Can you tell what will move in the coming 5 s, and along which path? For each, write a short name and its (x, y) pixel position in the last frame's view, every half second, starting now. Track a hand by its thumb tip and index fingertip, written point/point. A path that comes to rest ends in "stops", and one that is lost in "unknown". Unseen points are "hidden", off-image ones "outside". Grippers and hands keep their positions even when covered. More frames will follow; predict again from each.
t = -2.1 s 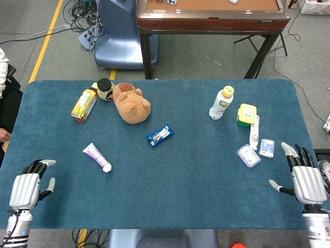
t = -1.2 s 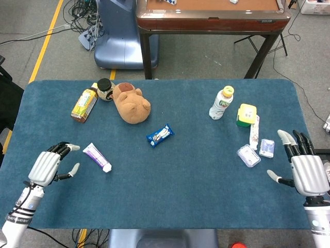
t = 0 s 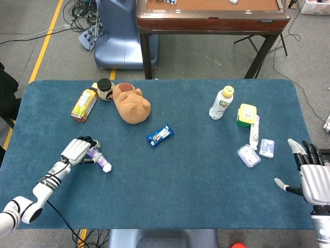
purple and white toothpaste tube: (97, 158) (100, 162) (100, 164) (100, 164) (100, 164) (100, 164) (101, 163) (104, 162) (114, 161) (131, 163) (135, 164)
left robot hand: (101, 154)/(100, 146) (100, 160)/(99, 153) (95, 166)/(97, 154) (93, 168)/(97, 153) (96, 170)/(100, 153) (95, 168)/(100, 154) (97, 167)/(99, 156) (100, 165)/(102, 156) (109, 164)/(112, 156) (125, 165)/(128, 157) (129, 165)/(133, 158)
right robot hand: (275, 179)/(288, 139) (274, 179)/(287, 140) (273, 180)/(287, 141) (276, 181)/(290, 143) (280, 183)/(295, 144) (281, 183)/(296, 145) (281, 183)/(296, 144) (272, 181)/(285, 141) (238, 181)/(239, 143) (183, 185)/(167, 157) (165, 184)/(148, 160)

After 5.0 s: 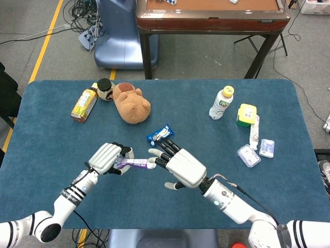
purple and white toothpaste tube: (135, 164) (134, 162) (134, 160) (133, 159) (133, 159) (136, 159) (138, 158) (138, 158) (137, 156) (136, 154) (135, 153)
left robot hand: (129, 165)/(133, 158) (129, 165)/(131, 157) (127, 164)/(130, 156) (126, 163)/(128, 155) (125, 163)/(128, 155) (128, 163)/(130, 155) (130, 162)/(132, 154) (131, 161)/(133, 153) (130, 159)/(133, 152) (129, 157)/(131, 150) (129, 157)/(131, 149)
right robot hand: (165, 184)/(148, 160) (166, 182)/(149, 158) (168, 180)/(155, 156) (167, 179)/(155, 156) (165, 179)/(154, 153) (158, 179)/(149, 143) (144, 176)/(140, 136) (136, 172)/(133, 133) (132, 169)/(131, 131) (131, 165)/(132, 126) (129, 163)/(131, 123)

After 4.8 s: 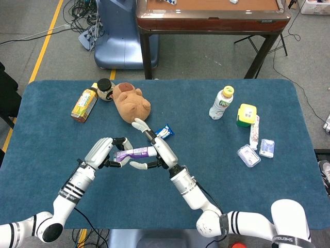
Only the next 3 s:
purple and white toothpaste tube: (136, 153) (134, 152) (133, 152) (130, 157) (129, 161) (129, 164) (127, 166)
left robot hand: (129, 157)/(131, 149) (129, 157)/(130, 149) (127, 156)/(128, 149) (124, 159)/(126, 152) (123, 162)/(126, 155) (123, 162)/(130, 151) (98, 157)/(106, 144)
right robot hand: (130, 163)/(132, 123) (128, 162)/(130, 122) (131, 165)/(131, 122) (152, 166)/(151, 122) (176, 163)/(174, 120) (195, 158)/(197, 118) (226, 161)/(229, 122)

